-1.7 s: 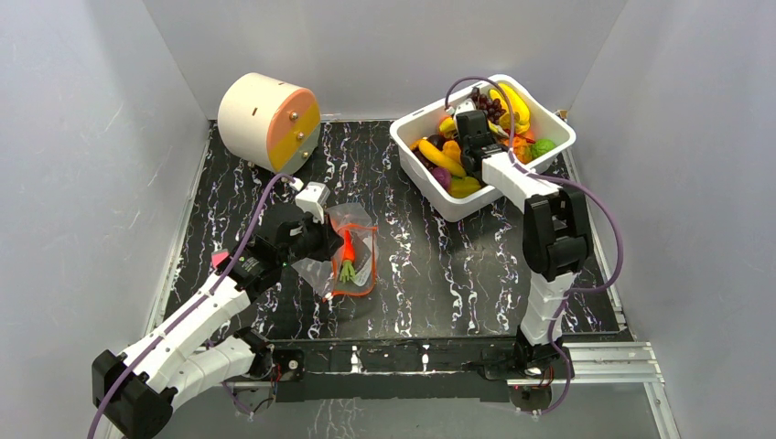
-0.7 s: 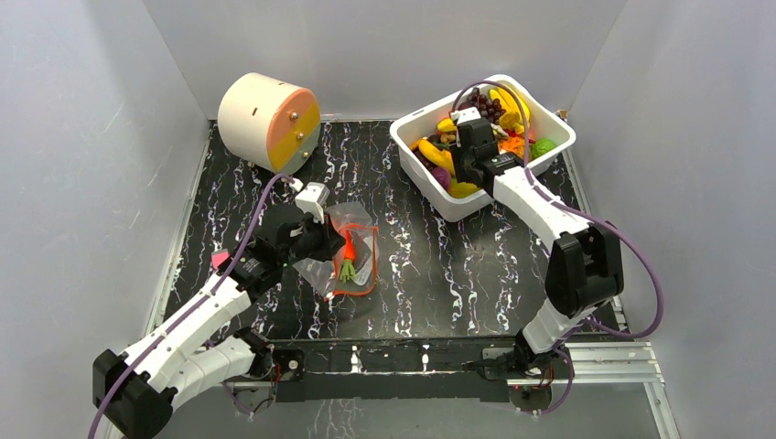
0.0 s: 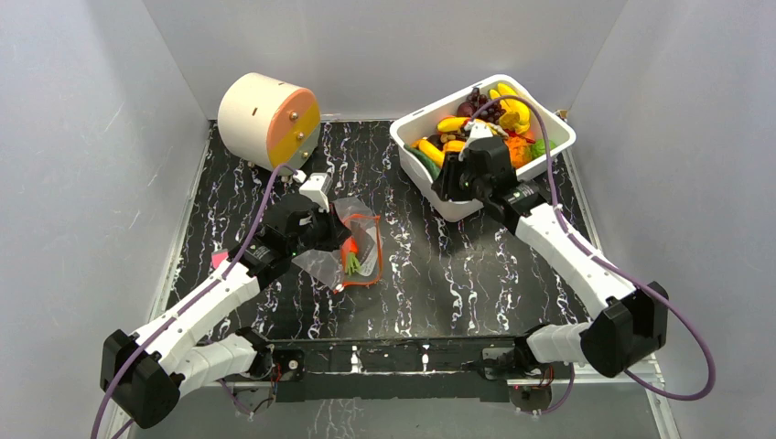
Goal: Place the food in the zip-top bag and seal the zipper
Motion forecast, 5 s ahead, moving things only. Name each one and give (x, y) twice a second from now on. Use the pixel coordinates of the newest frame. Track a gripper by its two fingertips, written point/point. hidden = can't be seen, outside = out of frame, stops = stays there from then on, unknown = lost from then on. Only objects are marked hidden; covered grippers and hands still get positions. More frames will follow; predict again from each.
orange carrot with green top: (350, 251) (351, 251) (352, 252) (353, 254) (355, 256) (357, 257) (357, 255) (353, 257) (347, 260) (342, 263) (340, 265)
green cucumber: (430, 167) (411, 203) (392, 238) (376, 256) (370, 247) (368, 245) (366, 252) (364, 255) (358, 255) (353, 256) (351, 258)
robot's right gripper: (435, 185)/(442, 185) (404, 255)/(410, 255) (392, 276)/(398, 277) (379, 265)/(385, 267) (368, 256)/(374, 260) (368, 251)/(373, 254) (362, 246)/(370, 250) (360, 249)/(375, 253) (369, 241)/(385, 241) (394, 208)/(416, 200) (410, 172)/(432, 164)

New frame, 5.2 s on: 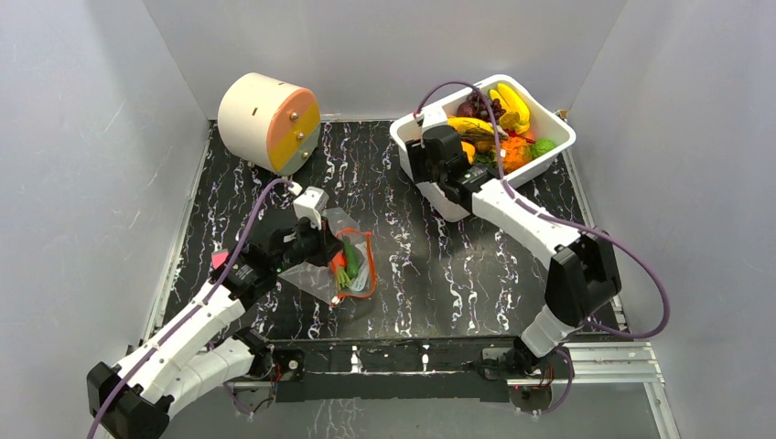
yellow banana: hidden hidden (440, 158) (441, 158) (442, 158) (446, 154) (441, 146) (429, 157) (412, 197) (391, 242) (380, 266)
robot's left gripper: (343, 243)/(343, 243) (343, 243)/(343, 243) (343, 243)/(343, 243) (343, 243)/(343, 243) (343, 243)/(343, 243) (343, 242)/(343, 242) (342, 242)/(342, 242) (345, 240)/(345, 240) (345, 232)/(345, 232) stops
robot's right gripper: (418, 165)/(437, 159) (436, 153)/(451, 148) (428, 156)/(442, 149) (429, 159)/(443, 151) (433, 159)/(442, 153) (435, 151)/(445, 145) (433, 141)/(445, 138) (422, 157)/(433, 154) (407, 192)/(415, 190) (382, 244)/(389, 242) (370, 266)/(378, 265)

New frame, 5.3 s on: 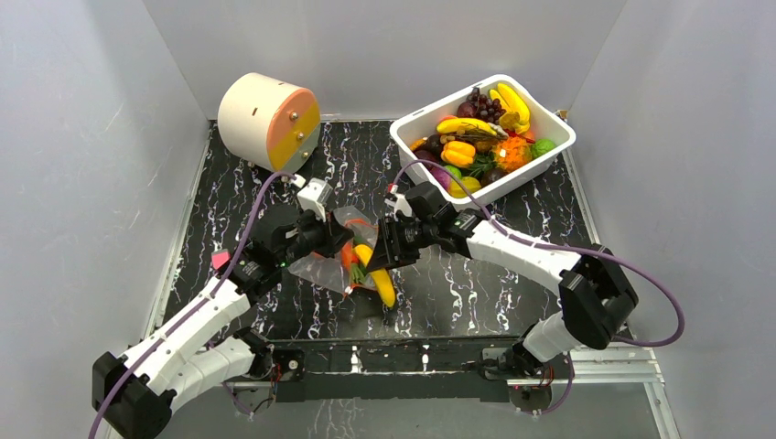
orange carrot with green top: (350, 260) (351, 264) (355, 266) (361, 262) (361, 262) (358, 264) (350, 267) (344, 268) stops
green cucumber: (361, 253) hidden (370, 261) (377, 262) (376, 263) (371, 262) (362, 262) (356, 262) stops
yellow banana: (377, 274) (368, 265) (363, 255) (364, 250) (363, 260) (346, 268) (338, 267) (333, 266) stops
robot's left gripper: (353, 232)/(353, 232) (357, 239)/(357, 239) (359, 244)/(359, 244) (360, 237)/(360, 237) (360, 235)/(360, 235) (359, 235)/(359, 235) (351, 239)/(351, 239) (346, 242)/(346, 242) stops
robot's right gripper: (369, 270)/(377, 269) (358, 255)/(365, 257) (358, 245)/(365, 249) (360, 241)/(366, 245) (358, 254)/(365, 258) (353, 254)/(364, 257) (356, 262)/(366, 261) (381, 225)/(393, 219) (398, 184)/(416, 175) (429, 156)/(447, 148) (424, 141)/(441, 130)

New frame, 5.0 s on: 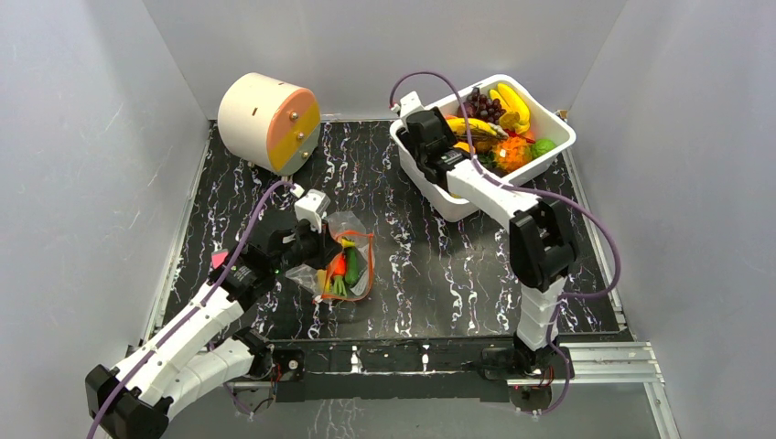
orange carrot with green top: (338, 269) (338, 269) (338, 269) (338, 269) (338, 269) (338, 269) (338, 269) (339, 269) (345, 262) (350, 258) (351, 260)
green cucumber: (353, 266) (353, 266) (353, 266) (353, 266) (353, 266) (353, 266) (353, 266) (353, 264) (356, 254) stops
yellow banana: (467, 126) (467, 126) (467, 126) (467, 126) (467, 127) (468, 127) (468, 127) (463, 129) hidden (412, 178) (401, 200)
robot's left gripper: (342, 246)/(342, 246) (342, 246)/(342, 246) (343, 246)/(343, 246) (343, 246)/(343, 246) (343, 246)/(343, 246) (343, 246)/(343, 246) (342, 246)/(342, 246) (343, 244)/(343, 244) (347, 228)/(347, 228) stops
robot's right gripper: (425, 142)/(442, 131) (428, 136)/(442, 123) (433, 135)/(444, 122) (432, 130)/(441, 119) (438, 126)/(444, 119) (440, 125)/(444, 121) (437, 121)/(441, 117) (436, 125)/(442, 121) (425, 135)/(433, 131) (413, 168)/(419, 163) (399, 203)/(403, 196)

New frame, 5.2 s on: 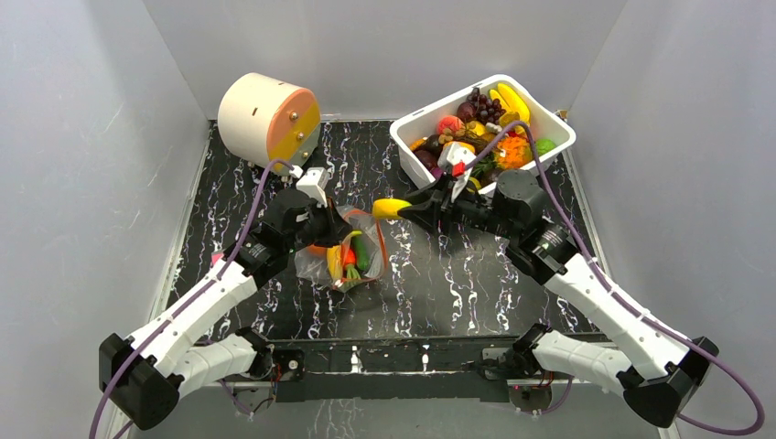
clear zip-top bag with orange zipper: (343, 250) (346, 253) (350, 256) (351, 259) stops
orange carrot with green top: (350, 261) (354, 264) (360, 266) (358, 271) stops
green cucumber: (360, 252) (366, 257) (372, 260) (371, 263) (374, 265) (376, 269) (375, 273) (372, 273) (370, 274) hidden hidden
yellow banana: (337, 256) (343, 258) (351, 258) (351, 261) (354, 262) (353, 267) (351, 270) stops
yellow banana: (396, 210) (393, 226) (389, 256) (383, 265) (380, 271) (383, 275) (376, 263) (368, 260) (364, 258) (358, 256) (357, 256)
robot's left gripper: (352, 226)/(352, 226) (354, 229)/(354, 229) (359, 229)/(359, 229) (360, 233)/(360, 233) (361, 234)/(361, 234) (358, 248)/(358, 248) (359, 249)/(359, 249) (360, 247)/(360, 247) (360, 242)/(360, 242) stops
robot's right gripper: (399, 208)/(403, 200) (399, 229)/(401, 220) (402, 263)/(401, 254) (394, 272)/(391, 263) (390, 276)/(388, 267) (391, 283)/(389, 275) (385, 273)/(384, 264) (373, 273)/(371, 265) (364, 275)/(363, 267) (354, 278)/(353, 270) (353, 284)/(352, 270)

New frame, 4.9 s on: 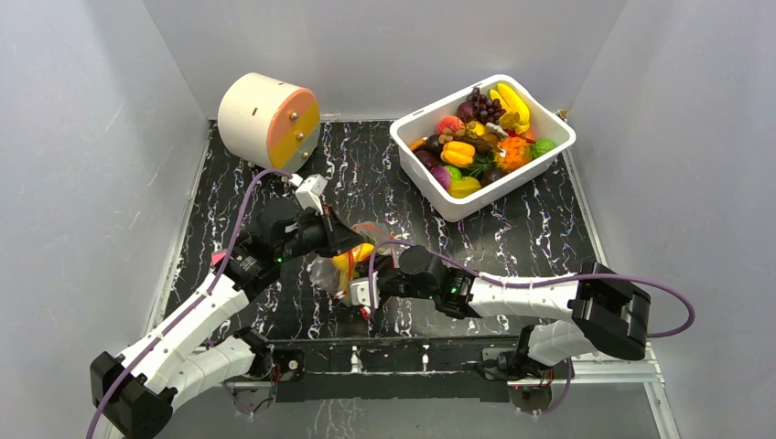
orange carrot with green top: (359, 276) (359, 276) (356, 276) (344, 273) stops
robot's left gripper: (363, 238)/(363, 238) (358, 238)/(358, 238) (347, 238)/(347, 238) (328, 235)/(328, 235) (337, 240)/(337, 240) (343, 244)/(343, 244) stops
robot's right gripper: (351, 278)/(350, 269) (363, 290)/(361, 273) (367, 287)/(367, 267) (355, 241)/(364, 221) (386, 186)/(400, 175) (420, 157)/(438, 151) (435, 152)/(462, 150) (440, 152)/(472, 152) (443, 156)/(473, 158) (442, 153)/(467, 153) (442, 155)/(468, 154)

